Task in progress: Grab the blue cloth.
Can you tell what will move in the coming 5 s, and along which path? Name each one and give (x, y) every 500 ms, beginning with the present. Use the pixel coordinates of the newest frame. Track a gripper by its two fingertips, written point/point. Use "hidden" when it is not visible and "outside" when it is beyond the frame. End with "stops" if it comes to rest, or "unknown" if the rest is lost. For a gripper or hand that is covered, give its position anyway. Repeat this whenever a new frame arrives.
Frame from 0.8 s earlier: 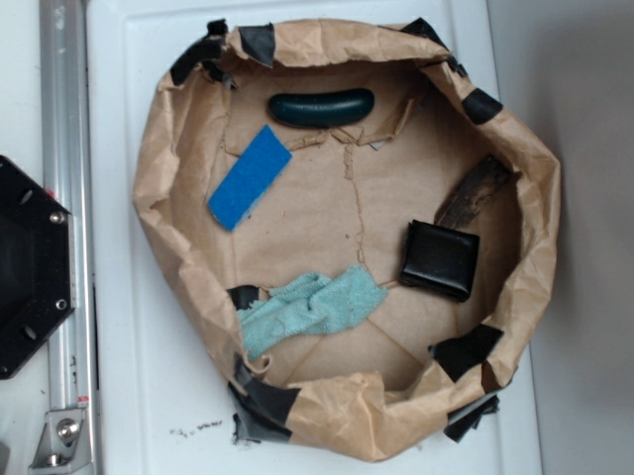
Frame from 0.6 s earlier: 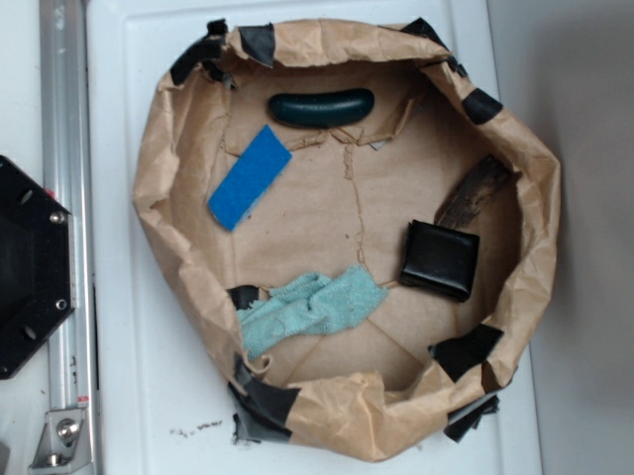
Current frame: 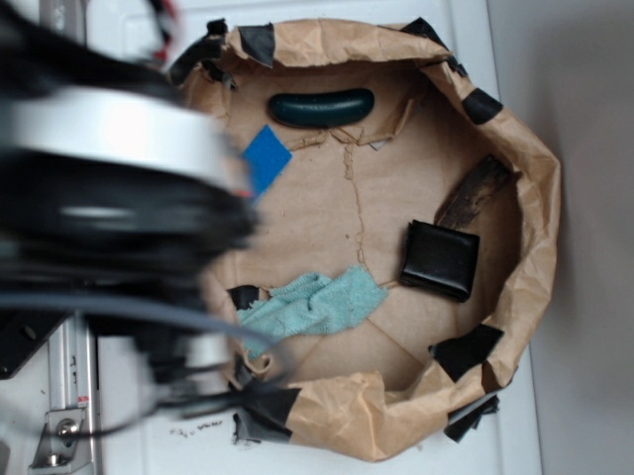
light blue cloth: (309, 309) (308, 310) (305, 315) (302, 320) (302, 328) (303, 332) (303, 332) (303, 332) (301, 333) (294, 325) (268, 270)
brown wood piece: (473, 194) (473, 194) (473, 194) (473, 194) (473, 194) (473, 194) (468, 194) (463, 194) (449, 183) stops
robot's right gripper: (176, 174)/(210, 308) (336, 185)/(378, 284) (284, 255)/(308, 342) (280, 290)/(299, 357) (318, 239)/(328, 286) (342, 166)/(350, 199) (329, 267)/(334, 342) (340, 302)/(342, 396) (345, 301)/(347, 378) (341, 297)/(344, 336) (326, 232)/(331, 261)

